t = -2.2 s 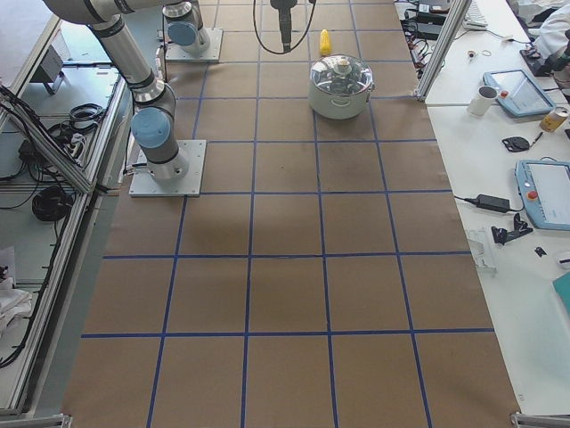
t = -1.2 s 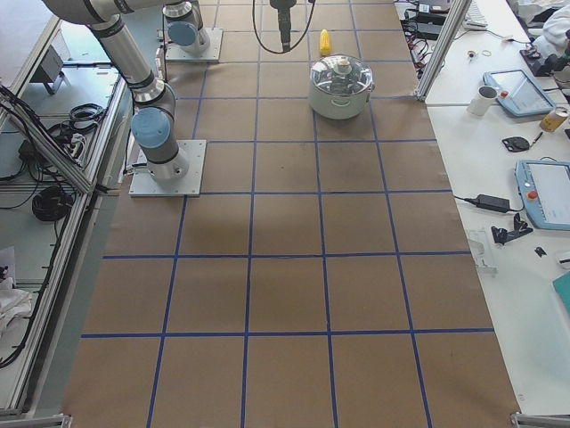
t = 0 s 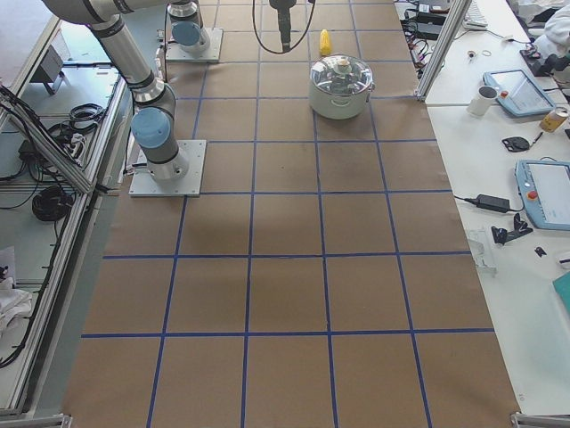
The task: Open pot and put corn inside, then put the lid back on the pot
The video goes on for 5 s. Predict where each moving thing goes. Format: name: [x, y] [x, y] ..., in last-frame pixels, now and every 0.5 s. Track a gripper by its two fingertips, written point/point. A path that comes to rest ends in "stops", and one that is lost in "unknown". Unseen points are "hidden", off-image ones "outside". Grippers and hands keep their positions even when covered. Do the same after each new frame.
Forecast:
glass pot lid: [341, 73] [341, 73] [341, 73] [341, 73] [341, 73] [341, 72] [342, 65] [338, 59] [318, 61] [309, 62] [301, 64]
robot's left gripper: outside outside outside outside/[326, 1] [308, 14]/[326, 16] [305, 28]/[323, 30] [311, 36]/[328, 36] [315, 40]/[332, 40] [315, 44]/[333, 45] [315, 48]/[332, 49] [316, 50]/[328, 51]
robot's right gripper: [286, 38]/[287, 54] [305, 37]/[307, 52] [342, 49]/[342, 64] [349, 58]/[349, 73] [347, 60]/[347, 74] [345, 65]/[345, 75] [346, 65]/[346, 73] [342, 48]/[343, 56] [323, 48]/[323, 57] [305, 54]/[305, 63] [303, 54]/[302, 63]

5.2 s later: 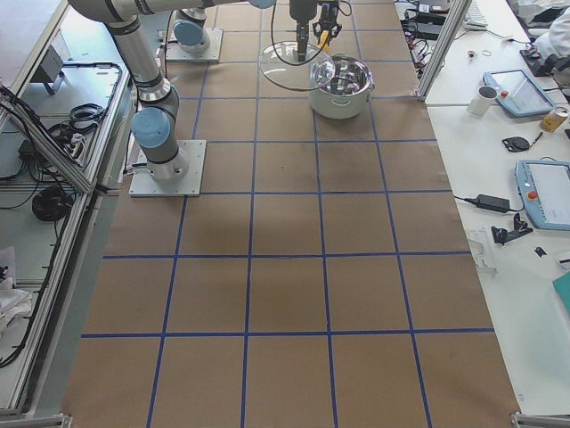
glass pot lid: [297, 65] [297, 65] [297, 65] [297, 64] [297, 64] [297, 64] [297, 64] [297, 64] [297, 64] [300, 65] [312, 67]
yellow corn cob: [324, 41] [325, 28] [330, 26] [339, 34] [346, 45] [352, 60] [352, 65] [351, 69] [344, 79] [338, 86] [338, 86]
robot's left gripper: [318, 50]/[326, 51] [317, 40]/[323, 40] [329, 22]/[336, 22] [336, 32]/[344, 31] [342, 52]/[350, 51] [348, 66]/[356, 65] [348, 71]/[355, 69] [347, 73]/[354, 72] [341, 73]/[357, 70] [335, 57]/[354, 54] [325, 29]/[346, 28]

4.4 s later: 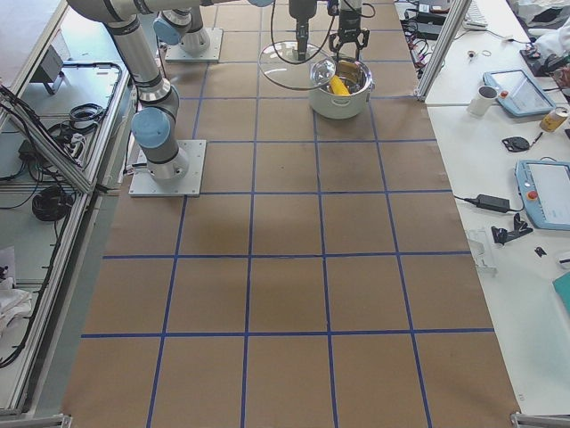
glass pot lid: [297, 64] [309, 67] [323, 67] [343, 62] [342, 64] [342, 67] [341, 69] stops
robot's left gripper: [337, 64]/[356, 61] [326, 37]/[346, 35] outside outside outside outside outside stops
robot's right gripper: [302, 53]/[302, 62] [305, 54]/[305, 63] [329, 53]/[331, 62] [346, 53]/[347, 61] [348, 57]/[348, 65] [346, 60]/[346, 68] [344, 62]/[345, 69] [345, 63]/[345, 71] stops

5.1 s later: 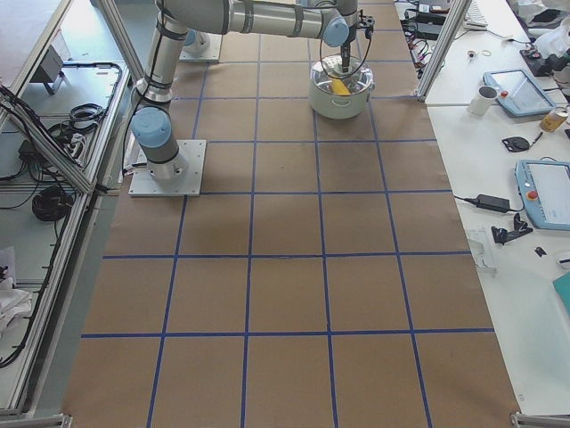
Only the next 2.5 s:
robot's right gripper: [345, 67]/[346, 75] [345, 58]/[346, 72] [335, 45]/[338, 60] [306, 46]/[307, 63] [302, 46]/[303, 62] [301, 46]/[302, 62]

